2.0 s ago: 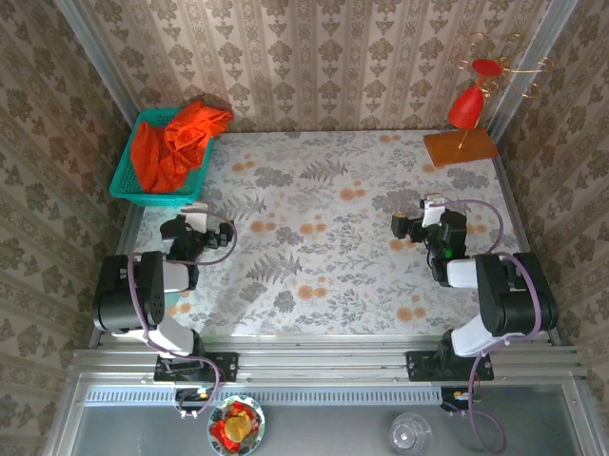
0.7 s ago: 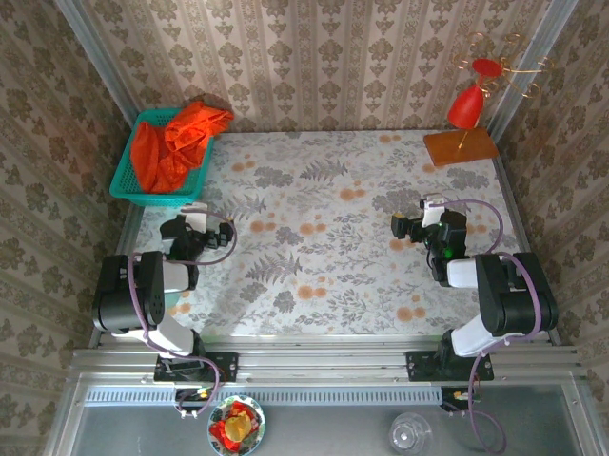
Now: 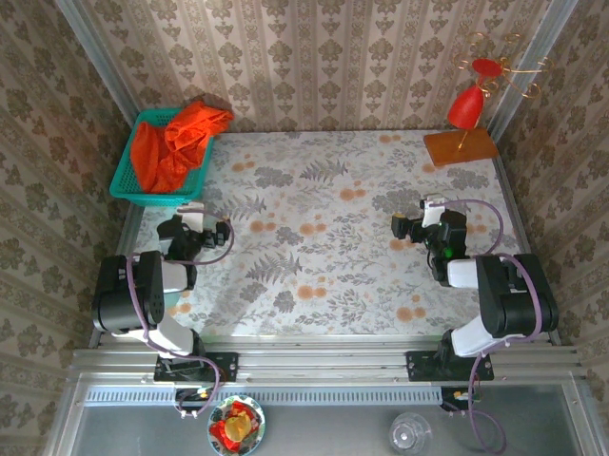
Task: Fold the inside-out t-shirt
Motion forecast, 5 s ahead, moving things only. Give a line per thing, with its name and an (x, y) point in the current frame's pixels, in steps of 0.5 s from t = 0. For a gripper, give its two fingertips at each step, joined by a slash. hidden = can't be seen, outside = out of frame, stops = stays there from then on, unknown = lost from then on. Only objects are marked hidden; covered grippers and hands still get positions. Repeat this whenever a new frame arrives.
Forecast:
orange t-shirt: (175, 144) (175, 144) (175, 144) (175, 144) (177, 144) (179, 144) (223, 148) (278, 154) (374, 240) stops
robot's left gripper: (193, 213)/(224, 217) (172, 187)/(206, 185) (166, 161)/(198, 156) (142, 153)/(170, 140) (163, 142)/(180, 131) (173, 132)/(173, 132) (160, 60)/(160, 59) (288, 84)/(288, 84) (337, 186)/(349, 194) (322, 227)/(336, 232) (327, 246)/(338, 249)
robot's right gripper: (398, 214)/(428, 210) (403, 197)/(435, 193) (402, 199)/(435, 196) (405, 200)/(438, 197) (411, 200)/(446, 199) (417, 193)/(452, 195) (418, 178)/(453, 182) (421, 184)/(455, 189) (420, 200)/(449, 210) (402, 230)/(420, 238) (380, 265)/(395, 271)

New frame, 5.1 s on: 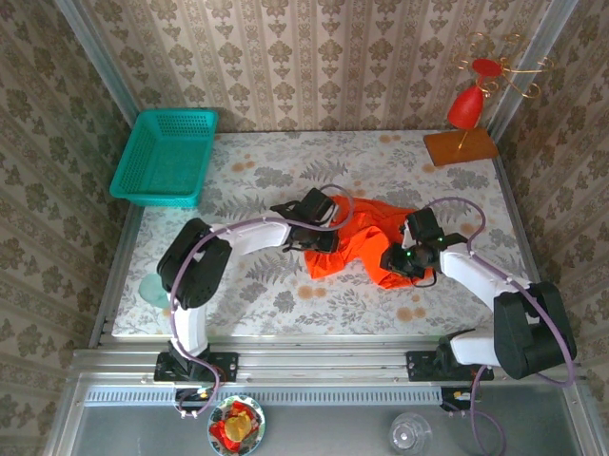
orange t-shirt: (372, 240) (345, 203) (282, 159) (322, 226) (317, 236) (317, 236) (317, 235) (316, 234) (317, 232) (325, 229) (351, 226)
robot's left gripper: (330, 245)/(334, 246) (275, 174)/(276, 174) (231, 143)/(232, 143) (310, 204)/(316, 209) (283, 197)/(291, 200) (248, 201)/(257, 201) (248, 201)/(257, 200) (269, 200)/(277, 204) (322, 215)/(332, 232) (320, 217)/(333, 231) (295, 218)/(300, 222)
robot's right gripper: (383, 265)/(390, 268) (378, 190)/(379, 190) (361, 118)/(362, 118) (378, 165)/(386, 167) (336, 225)/(343, 224) (315, 282)/(324, 274) (324, 286)/(325, 284) (339, 245)/(340, 244) (355, 218)/(356, 218) (364, 208)/(365, 208) (420, 194)/(420, 194)

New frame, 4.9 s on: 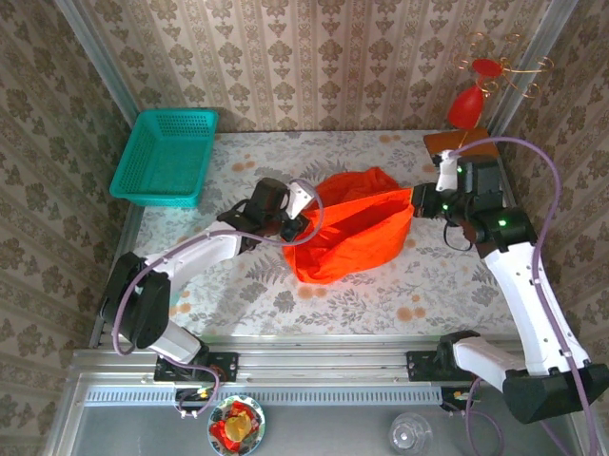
orange t-shirt: (350, 226) (354, 225) (340, 207) (324, 181) (324, 137) (348, 144) (362, 188) (363, 186) (360, 189) (352, 191) (339, 192)
robot's left gripper: (300, 215)/(306, 220) (296, 227)/(296, 227) (249, 142)/(250, 143) (232, 84)/(233, 85) (249, 20)/(249, 20) (295, 142)/(295, 142) (323, 203)/(323, 203) (325, 200)/(326, 200) (328, 196)/(328, 196) (340, 200)/(341, 200) (347, 200)/(347, 201)
robot's right gripper: (413, 193)/(414, 193) (418, 194)/(419, 194) (436, 176)/(437, 176) (447, 127)/(448, 127) (424, 108)/(425, 109) (405, 207)/(405, 207) (392, 237)/(404, 241) (339, 241)/(340, 241) (334, 216)/(335, 215) (336, 193)/(340, 192) (315, 206)/(334, 203)

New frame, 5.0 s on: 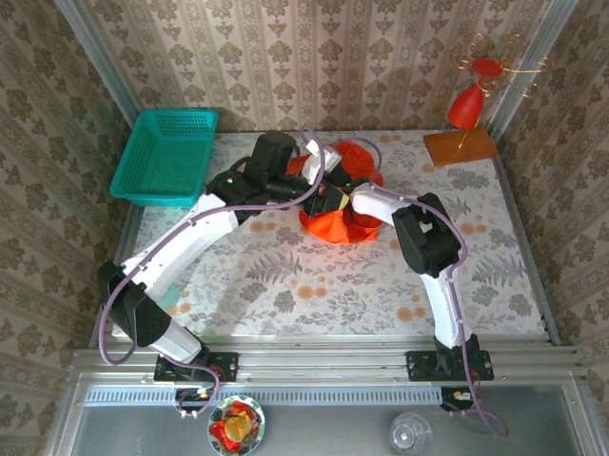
orange t-shirt: (339, 192) (334, 217) (328, 236) (322, 246) (314, 251) (306, 248) (308, 242) (309, 242) (307, 246) (308, 247) (313, 245)
robot's left gripper: (347, 200)/(347, 201) (313, 179)/(314, 180) (264, 221)/(264, 221) (278, 228)/(292, 235) (302, 233)/(307, 238) (286, 218)/(287, 218) (239, 230)/(240, 230) (238, 236)/(248, 234) (275, 220)/(286, 223) (296, 226)/(312, 235) (295, 226)/(308, 235)
robot's right gripper: (315, 206)/(334, 203) (337, 229)/(338, 229) (345, 231)/(345, 231) (326, 237)/(326, 237) (317, 249)/(318, 248) (324, 255)/(325, 254) (376, 230)/(377, 230) (375, 238)/(388, 236) (330, 253)/(344, 244) (342, 239)/(343, 239) (355, 207)/(355, 207)

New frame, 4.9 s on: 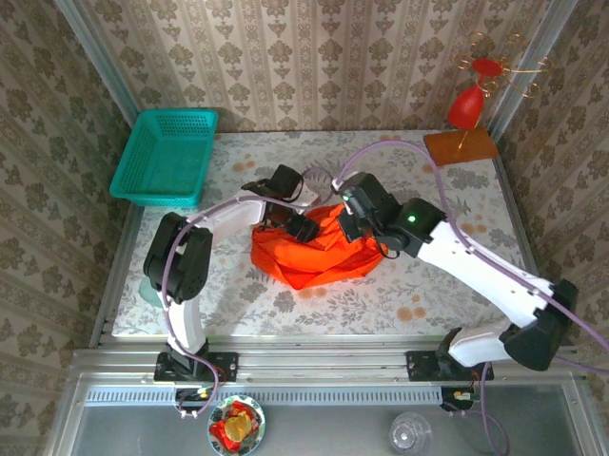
orange t-shirt: (313, 248) (314, 235) (313, 245) (313, 249) (313, 248) (309, 241) (309, 227) (313, 235) (317, 249) (319, 256) (317, 251)
robot's left gripper: (297, 225)/(313, 235) (260, 221)/(261, 221) (243, 225)/(249, 225) (234, 241)/(247, 239) (231, 243)/(245, 241) (235, 240)/(236, 240) (205, 206)/(206, 205) (239, 226)/(254, 226) (322, 239)/(332, 253) (325, 253)/(328, 261) (319, 215)/(319, 215)
robot's right gripper: (349, 212)/(350, 212) (402, 194)/(402, 194) (410, 231)/(425, 232) (338, 240)/(355, 235) (343, 247)/(346, 245) (357, 202)/(358, 201) (444, 189)/(445, 189) (397, 237)/(414, 238) (375, 249)/(390, 249) (380, 263)/(393, 264) (348, 262)/(362, 260)

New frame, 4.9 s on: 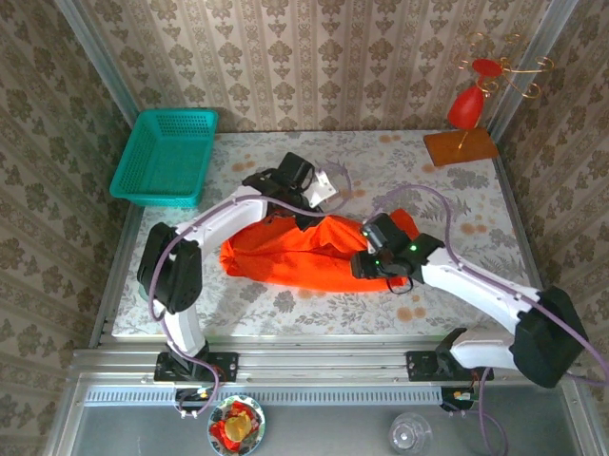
orange t-shirt: (318, 253) (313, 246) stops
robot's left gripper: (321, 219)/(321, 219) (309, 202)/(310, 203) (302, 187)/(303, 187) (290, 193)/(301, 195) (238, 212)/(252, 211) (221, 251)/(236, 248) (221, 270)/(236, 268) (217, 267)/(228, 265) (214, 259)/(224, 257) (215, 259)/(229, 257) (218, 262)/(227, 261)
robot's right gripper: (356, 267)/(369, 266) (333, 261)/(347, 258) (349, 296)/(354, 294) (312, 247)/(324, 246) (301, 239)/(310, 239) (303, 234)/(304, 234) (304, 227)/(304, 226) (318, 209)/(319, 209) (325, 212)/(326, 212) stops

